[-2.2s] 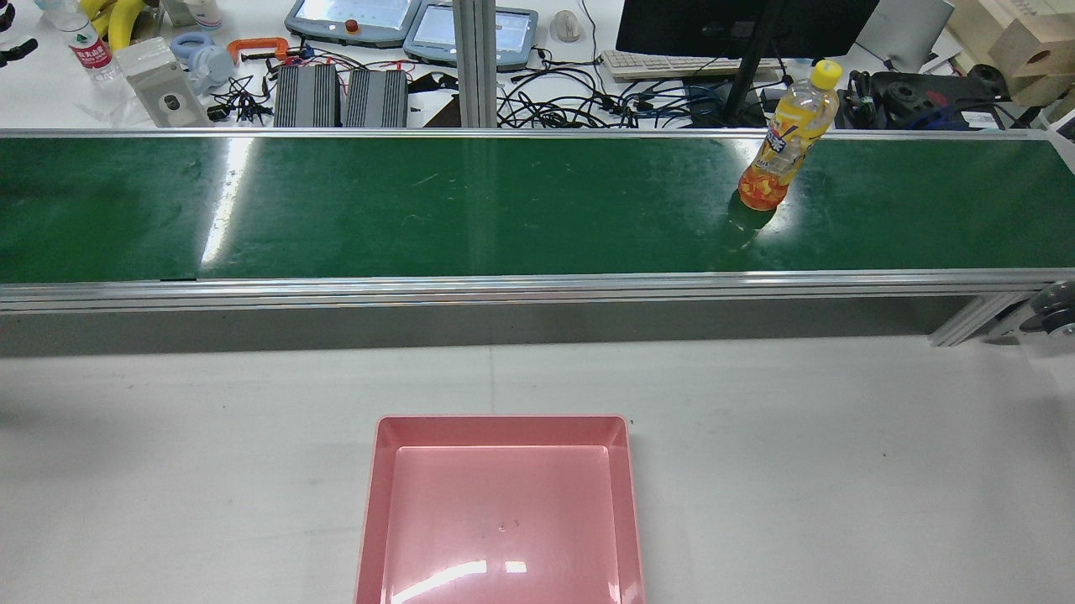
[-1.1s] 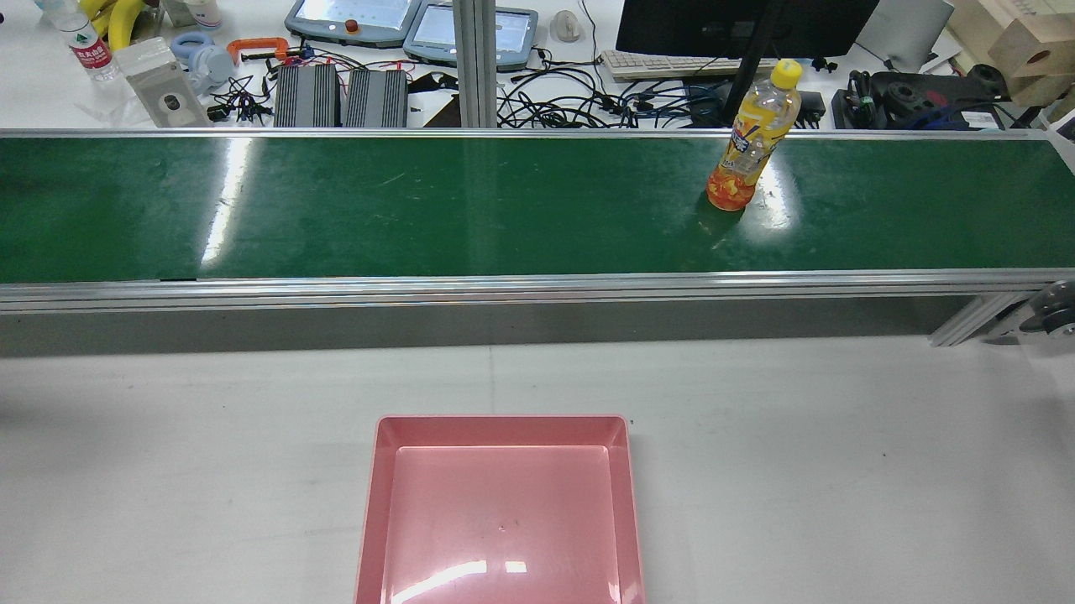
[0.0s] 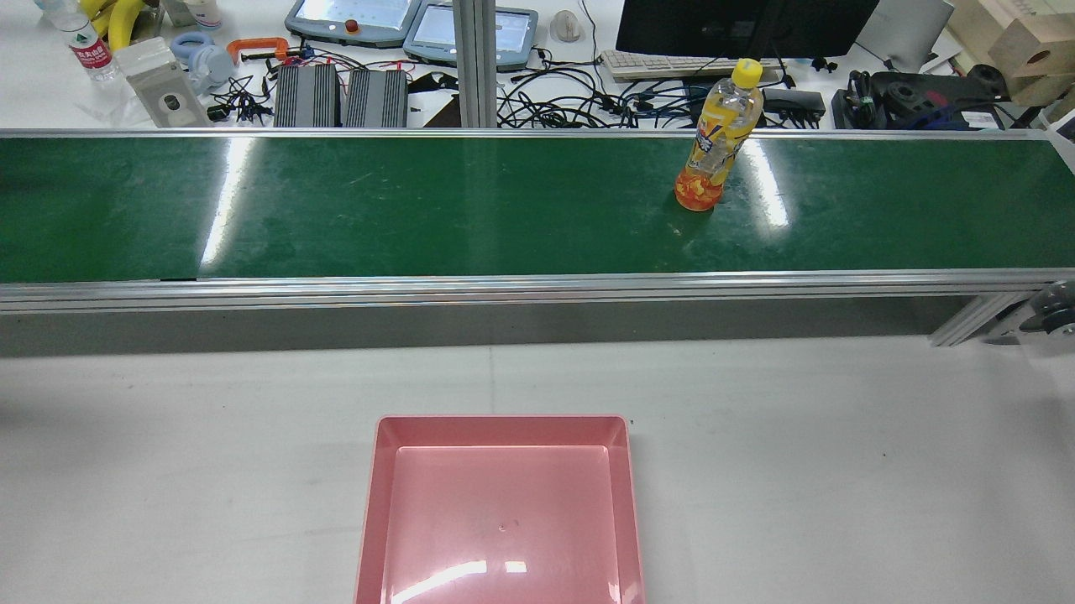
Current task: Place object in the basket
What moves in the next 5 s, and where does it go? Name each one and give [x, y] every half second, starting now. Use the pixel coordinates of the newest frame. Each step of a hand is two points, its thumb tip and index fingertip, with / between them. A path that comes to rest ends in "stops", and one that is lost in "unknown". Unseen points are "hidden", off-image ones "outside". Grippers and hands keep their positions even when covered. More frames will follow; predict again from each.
orange drink bottle with yellow cap: [719, 139] [708, 139] [692, 139] [673, 139] [651, 139] [637, 139] [618, 138] [599, 138] [582, 138] [569, 138] [554, 138]

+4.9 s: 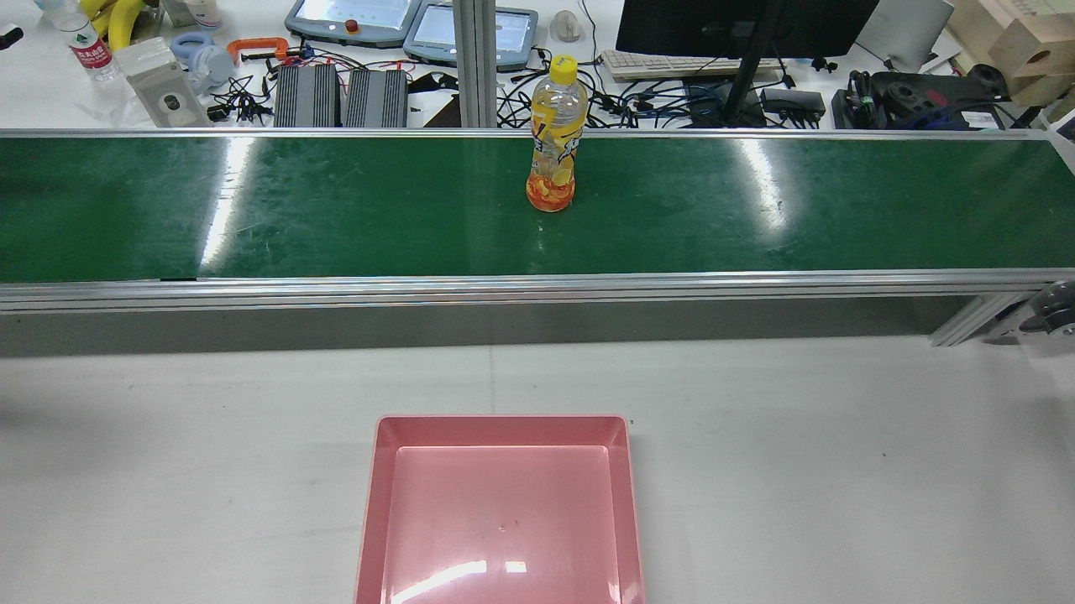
orange drink bottle with yellow cap: [556, 138] [539, 138] [524, 138] [508, 138] [491, 138] [469, 138] [454, 138] [426, 138] [409, 138] [391, 138] [370, 138]
five-fingered robot hand: outside outside outside outside [47, 74]/[56, 0] [103, 92]/[107, 0] [120, 101]/[123, 0] [161, 122]/[158, 3] [169, 125]/[162, 5] [188, 137]/[179, 15] [232, 162]/[222, 41]

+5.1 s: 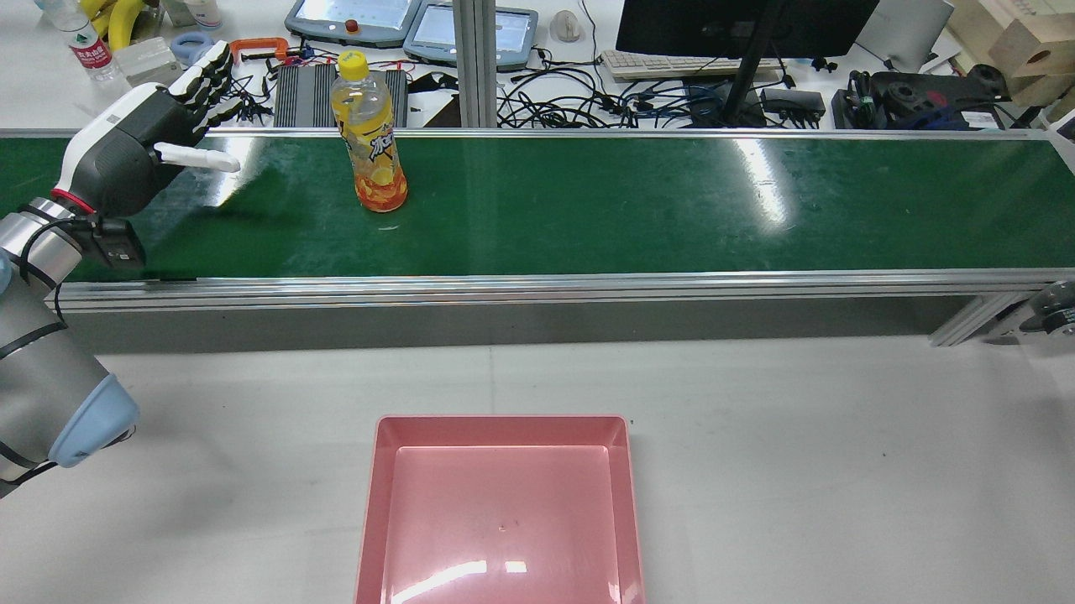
orange drink bottle with yellow cap: [368, 138] [350, 136] [336, 136] [321, 136] [296, 136] [283, 136] [283, 135] [290, 133] [308, 144] [406, 254] [461, 339]
five-fingered robot hand: [237, 164]/[227, 44] [261, 134]/[242, 16] [276, 122]/[253, 5] [285, 132]/[265, 15] [298, 149]/[283, 36] [307, 150]/[297, 50] [322, 142]/[312, 60] [331, 133]/[325, 65] [352, 140]/[350, 81] [452, 259]/[451, 185] [508, 354]/[522, 272]

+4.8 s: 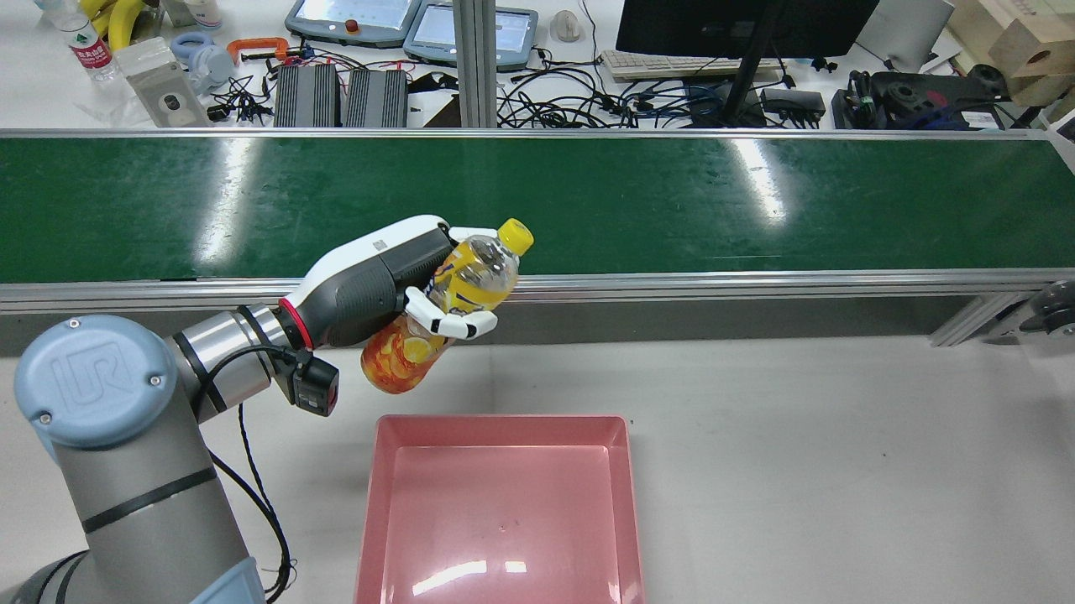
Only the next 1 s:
orange drink bottle with yellow cap: [445, 309] [486, 388] [514, 424]
five-fingered robot hand: [492, 320]/[502, 237] [534, 406]/[554, 328] [537, 429]/[580, 311]

